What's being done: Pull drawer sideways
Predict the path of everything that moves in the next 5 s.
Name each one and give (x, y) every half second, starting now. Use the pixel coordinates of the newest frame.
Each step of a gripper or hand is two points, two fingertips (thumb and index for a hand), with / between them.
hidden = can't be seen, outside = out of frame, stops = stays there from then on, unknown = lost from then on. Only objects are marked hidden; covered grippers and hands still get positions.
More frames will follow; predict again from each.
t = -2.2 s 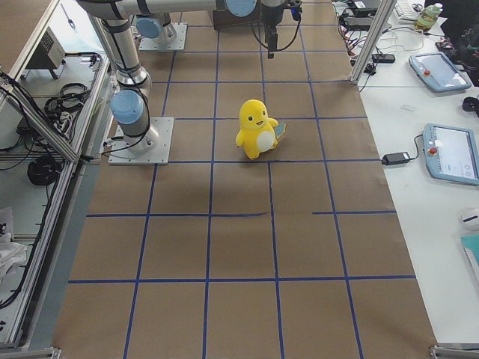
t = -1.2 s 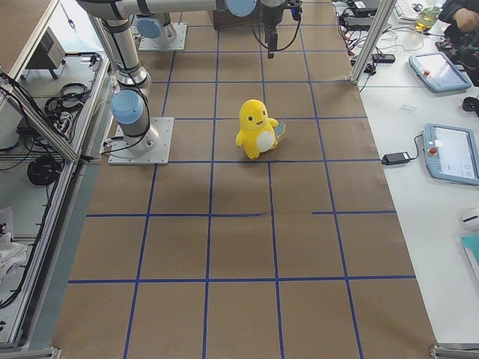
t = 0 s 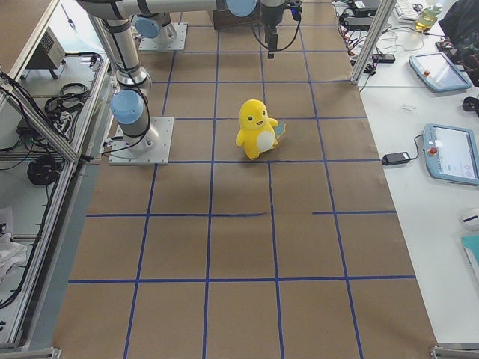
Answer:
human hand: outside (460, 44)/(456, 49) outside outside outside outside outside (465, 20)/(461, 25) outside outside outside
robot's left gripper: (250, 1)/(254, 15) outside/(255, 16) outside/(255, 14) outside/(255, 15) outside/(255, 15) outside/(255, 15) outside/(255, 15) outside/(254, 15) outside/(251, 17) outside/(250, 13) outside/(249, 7)

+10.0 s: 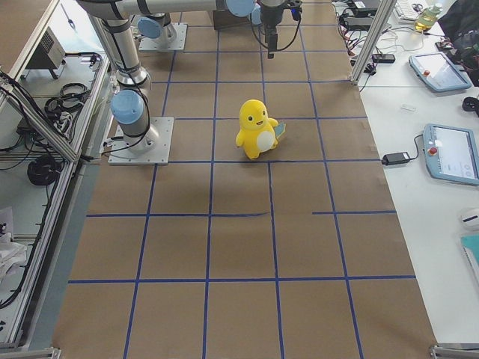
robot's left gripper: outside/(244, 1) outside/(244, 1) outside/(244, 1) outside/(244, 1) outside/(245, 0) outside/(246, 0) outside/(247, 2) outside/(248, 4) (250, 3)/(249, 7) stops

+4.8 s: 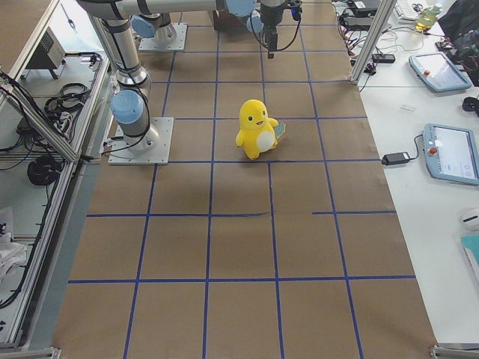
robot's left gripper: (251, 6)/(250, 11) (252, 7)/(251, 11) (252, 7)/(251, 12) (252, 4)/(250, 15) (254, 5)/(251, 18) (254, 11)/(252, 27) outside/(253, 14) outside outside outside outside

